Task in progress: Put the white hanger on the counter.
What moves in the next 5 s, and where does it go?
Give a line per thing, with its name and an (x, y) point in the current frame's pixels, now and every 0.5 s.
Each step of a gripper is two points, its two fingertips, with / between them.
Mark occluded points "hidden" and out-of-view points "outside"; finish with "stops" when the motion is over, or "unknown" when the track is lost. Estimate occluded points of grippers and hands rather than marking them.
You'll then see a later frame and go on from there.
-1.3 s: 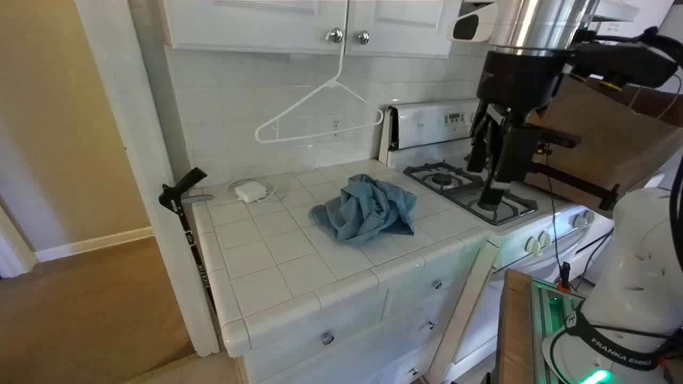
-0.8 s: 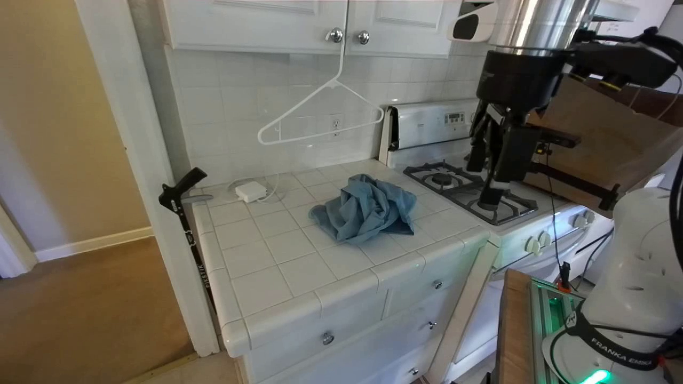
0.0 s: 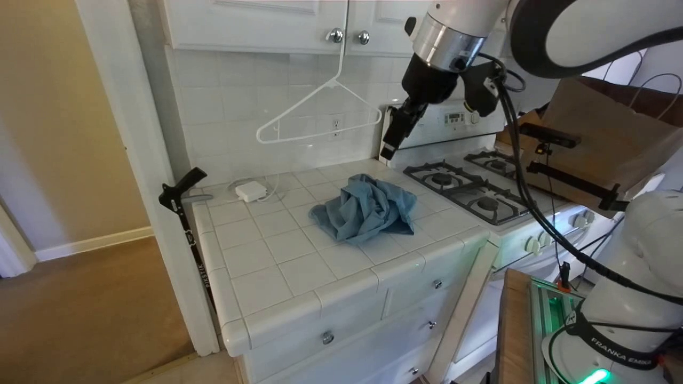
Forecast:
gripper: (403, 134)/(386, 155) (390, 107)/(366, 119) (377, 81)/(349, 87) (369, 77)/(340, 80) (367, 75)/(337, 78) (363, 67)/(334, 69) (359, 69)/(332, 70) (350, 65)/(328, 65) (338, 68)/(332, 68) (335, 64)/(332, 64) (340, 60)/(337, 60)

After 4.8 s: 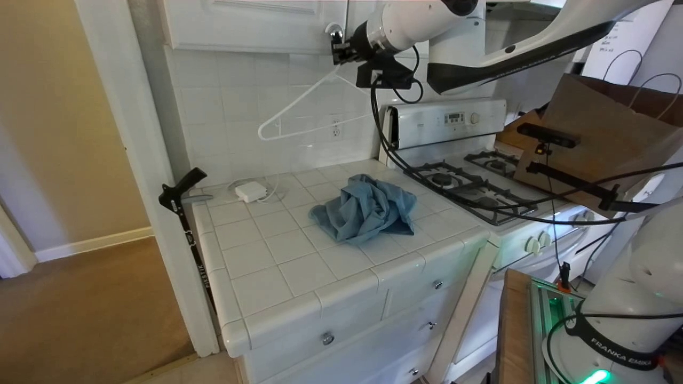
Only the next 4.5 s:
white plastic hanger: (323, 99) (333, 109) (344, 119) (376, 141) (377, 171) (378, 190) (382, 199) (385, 206) stops
gripper: (338, 61)/(335, 60) (346, 61)/(343, 61) (359, 78)/(356, 78) (377, 104)/(374, 105) (372, 133)/(370, 134) (371, 152)/(368, 153) (374, 164)/(372, 166) (379, 170)/(375, 172) (380, 152)/(362, 159) (399, 130)/(373, 141)

